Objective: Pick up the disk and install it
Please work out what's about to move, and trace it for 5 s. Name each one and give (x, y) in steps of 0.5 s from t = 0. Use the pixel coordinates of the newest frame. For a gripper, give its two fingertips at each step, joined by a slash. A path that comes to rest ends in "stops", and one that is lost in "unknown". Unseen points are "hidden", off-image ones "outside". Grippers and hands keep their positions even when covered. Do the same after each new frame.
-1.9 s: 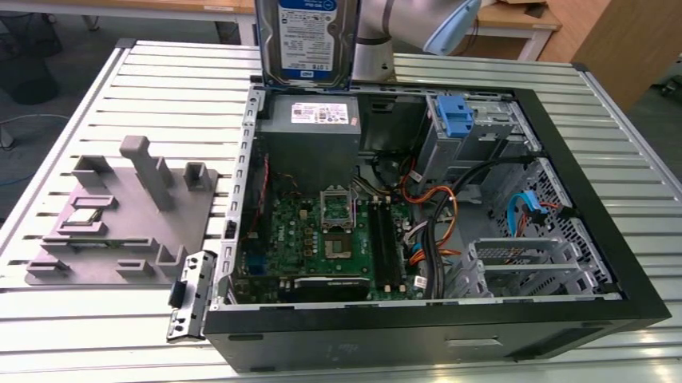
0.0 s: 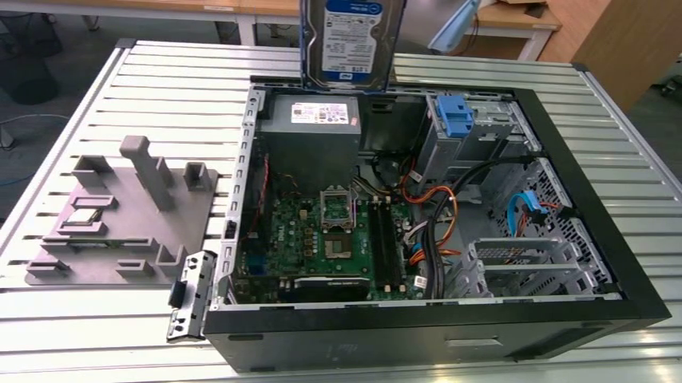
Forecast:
hard disk in blue caddy: (351, 26) (361, 27) (370, 30) (375, 37) (380, 44) (386, 51) (391, 60) (396, 69) (401, 79) (406, 89) (412, 101)
gripper: outside/(343, 0) outside/(356, 1) outside/(364, 4) outside/(371, 10) (374, 4)/(376, 18) (378, 12)/(380, 27) (383, 21)/(385, 37) (387, 30)/(390, 47) (391, 39)/(395, 57) (399, 55)/(403, 75) (403, 66)/(408, 87)

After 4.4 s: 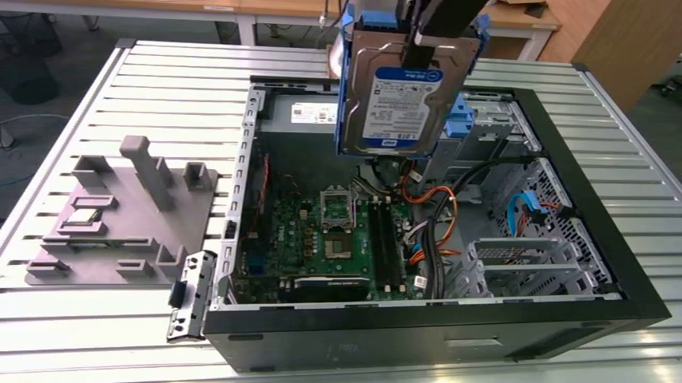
hard disk in blue caddy: (405, 86) (411, 99) (416, 110) (419, 119) (422, 126) (424, 134) (426, 142) (427, 150) (430, 156) (433, 162) (436, 167)
gripper: (396, 49)/(400, 68) (403, 65)/(407, 85) (406, 73)/(410, 95) (408, 82)/(413, 104) (410, 88)/(415, 110) (412, 96)/(417, 119) (414, 104)/(420, 128) (416, 113)/(422, 137) (418, 119)/(424, 144) (420, 125)/(427, 150) (425, 130)/(432, 155)

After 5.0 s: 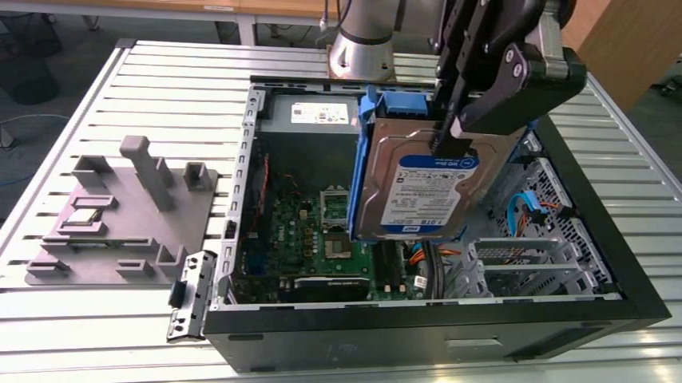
hard disk in blue caddy: (436, 167) (446, 172) (458, 175) (473, 177) (492, 178) (510, 179) (529, 181) (546, 183) (561, 184) (565, 183) (571, 183)
gripper: (425, 130)/(432, 155) (435, 134)/(442, 159) (448, 137)/(457, 162) (466, 139)/(475, 164) (486, 141)/(497, 165) (509, 141)/(521, 165) (531, 142)/(545, 165) (552, 142)/(568, 165) (570, 141)/(587, 165) (576, 139)/(593, 163) (581, 140)/(598, 163)

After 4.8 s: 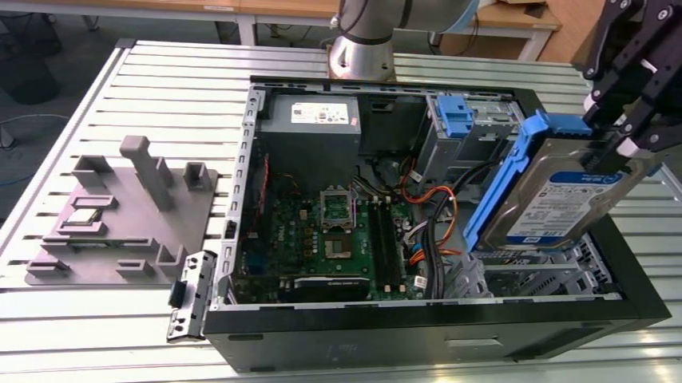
hard disk in blue caddy: (568, 182) (575, 184) (581, 186) (584, 188) (584, 188) (584, 189) (583, 191) (581, 193) (580, 195) stops
gripper: (578, 139)/(595, 163) (588, 141)/(605, 164) (594, 142)/(612, 166) (598, 145)/(616, 168) (598, 146)/(615, 169) (597, 147)/(614, 170) (595, 149)/(612, 172) (597, 151)/(614, 174) (594, 154)/(611, 178) stops

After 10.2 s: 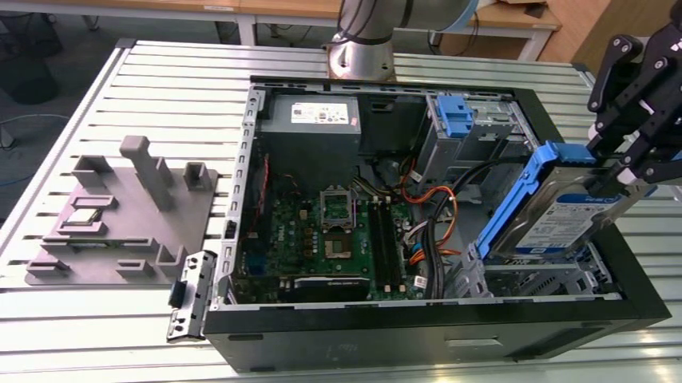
gripper: (586, 161)/(601, 184) (584, 164)/(599, 187) (582, 168)/(596, 190) (582, 168)/(597, 191) (582, 168)/(597, 191) (586, 164)/(601, 187) (587, 164)/(603, 187) (588, 166)/(604, 189) (589, 168)/(605, 191) (586, 173)/(602, 196) (583, 179)/(597, 202)

